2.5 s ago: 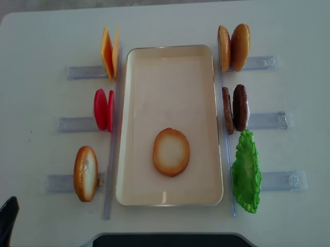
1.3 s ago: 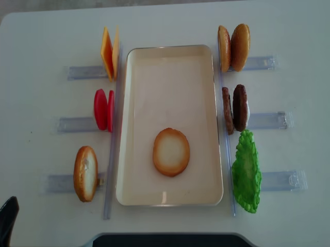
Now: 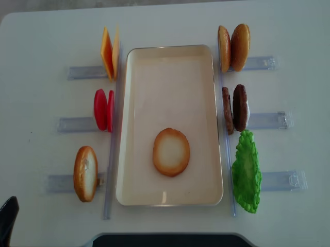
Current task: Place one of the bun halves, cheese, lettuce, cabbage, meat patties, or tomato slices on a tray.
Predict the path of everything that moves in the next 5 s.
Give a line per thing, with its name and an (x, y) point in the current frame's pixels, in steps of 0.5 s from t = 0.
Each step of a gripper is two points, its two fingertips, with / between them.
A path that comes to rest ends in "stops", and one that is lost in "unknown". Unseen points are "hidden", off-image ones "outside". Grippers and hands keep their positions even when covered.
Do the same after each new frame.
right gripper: outside outside (321, 87)/(329, 90) (279, 146)/(317, 148) (263, 161)/(301, 160) (250, 152)/(288, 152) (239, 156)/(276, 153) (234, 158)/(270, 154) stops

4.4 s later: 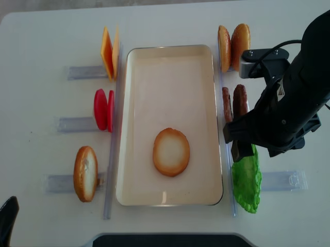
green lettuce leaf: (247, 165) (247, 165) (247, 165) (247, 165) (247, 165) (243, 158) (235, 136) (207, 115) (177, 111) (164, 114) (160, 115)
right gripper: (234, 158)/(271, 154) (234, 159)/(271, 154) (232, 161)/(268, 155) (240, 163)/(262, 159) (249, 162)/(256, 160) (248, 150)/(252, 149) (241, 126)/(245, 125) (213, 107)/(216, 108) (182, 103)/(185, 105) (169, 105)/(172, 109) (166, 107)/(169, 111)

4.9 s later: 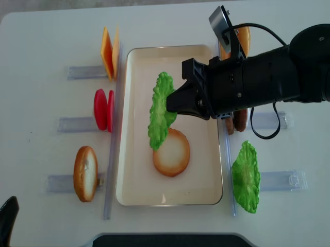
green lettuce leaf: (162, 111) (153, 136) (154, 148) (156, 148) (160, 147) (163, 143) (163, 145) (163, 147) (163, 148) (163, 151) (165, 153)
right gripper: (168, 103)/(170, 108) (158, 127)/(161, 131) (158, 139)/(161, 143) (160, 139)/(164, 143) (165, 137)/(168, 141) (169, 134)/(172, 138) (169, 135)/(172, 139) (169, 138)/(172, 142) (169, 139)/(172, 143) (169, 141)/(173, 144) (167, 141)/(176, 147)

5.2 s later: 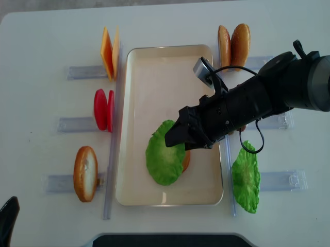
right gripper: (166, 140)/(178, 148) (163, 137)/(186, 146) (167, 143)/(192, 152) (186, 115)/(215, 117) (207, 81)/(242, 74) (219, 61)/(257, 50) outside outside outside outside outside

